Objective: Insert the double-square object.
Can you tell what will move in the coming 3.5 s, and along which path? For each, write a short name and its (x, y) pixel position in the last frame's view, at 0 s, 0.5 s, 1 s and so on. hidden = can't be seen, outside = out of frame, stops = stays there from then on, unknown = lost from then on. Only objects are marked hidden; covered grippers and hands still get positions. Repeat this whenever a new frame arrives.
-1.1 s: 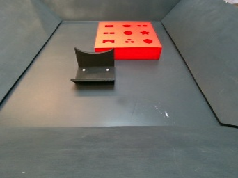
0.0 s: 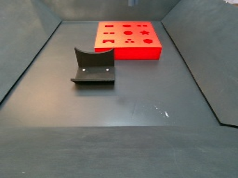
blue-gray double-square peg: (133, 2) (133, 4) (127, 4) (118, 6) (111, 9) (108, 13) (108, 18) (108, 21)

